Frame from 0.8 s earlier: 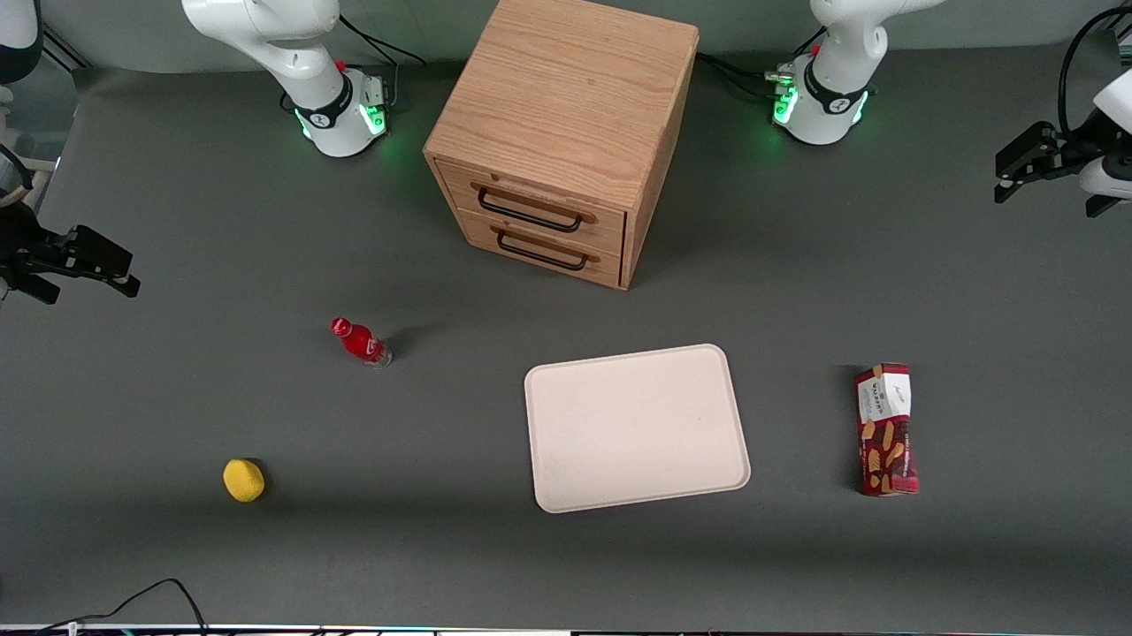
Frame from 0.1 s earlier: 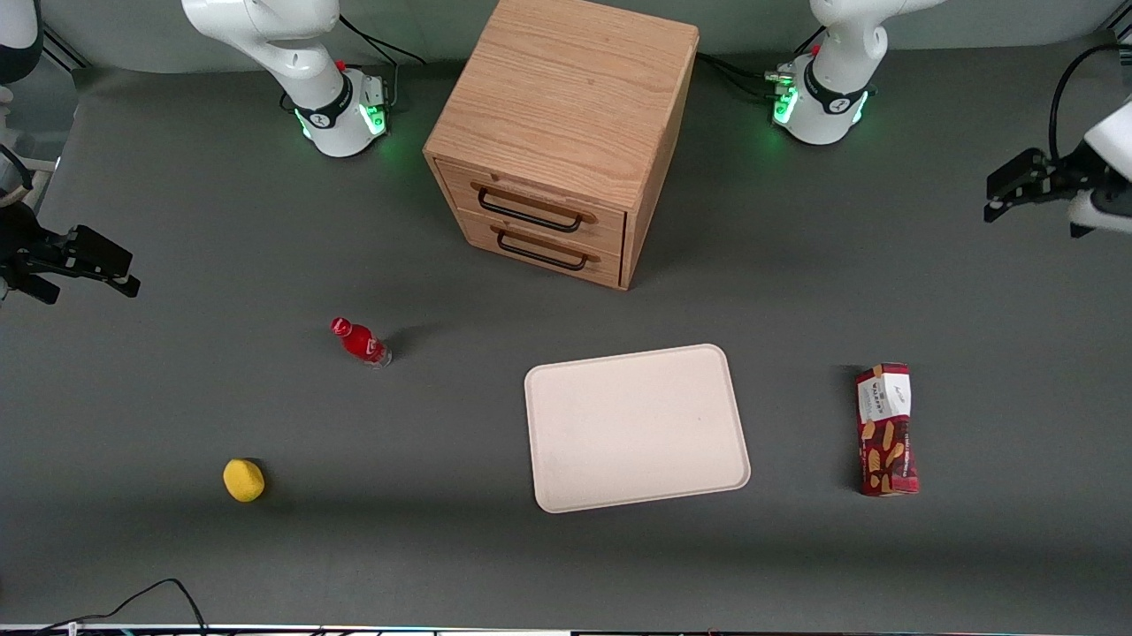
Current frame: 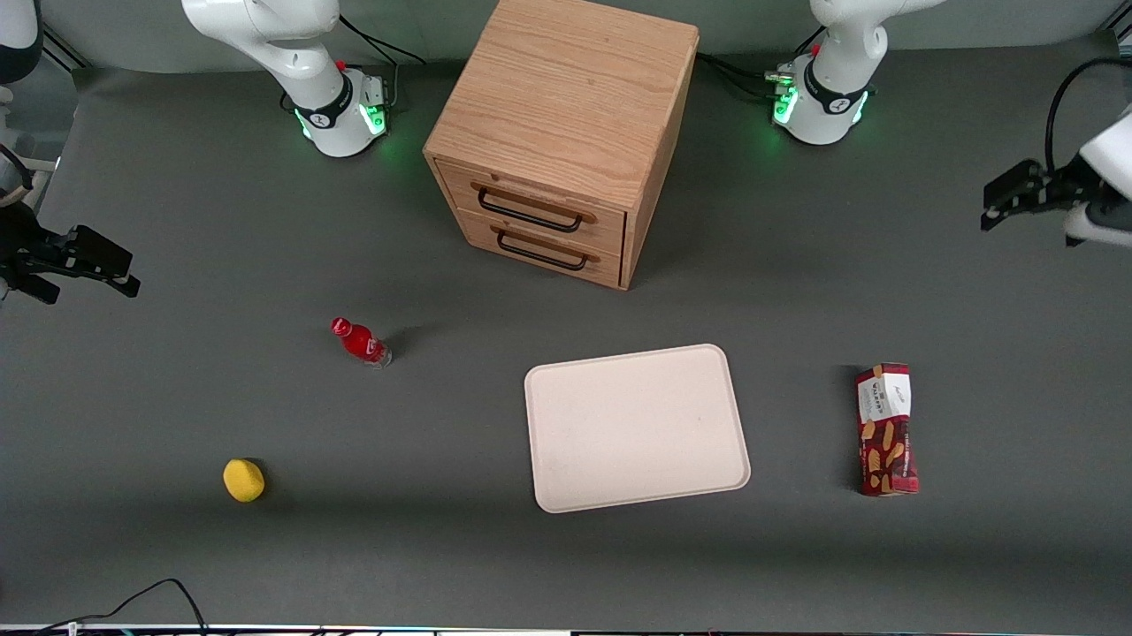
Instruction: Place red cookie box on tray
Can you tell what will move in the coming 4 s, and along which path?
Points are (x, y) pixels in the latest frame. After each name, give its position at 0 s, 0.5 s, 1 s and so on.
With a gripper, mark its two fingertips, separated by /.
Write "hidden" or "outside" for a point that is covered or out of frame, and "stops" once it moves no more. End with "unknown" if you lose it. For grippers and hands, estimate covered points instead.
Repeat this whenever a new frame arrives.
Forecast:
red cookie box: (886, 429) (886, 429) (886, 429) (886, 429) (894, 427) (825, 393) (748, 394) (714, 412) (713, 417)
gripper: (984, 227)/(1063, 242) (943, 356)/(1011, 367) (892, 431)/(949, 437) (873, 442)/(912, 447) (896, 450)/(900, 451) (854, 414)/(859, 414) (725, 407)/(729, 406) (719, 434)/(722, 433) (715, 444)/(745, 437)

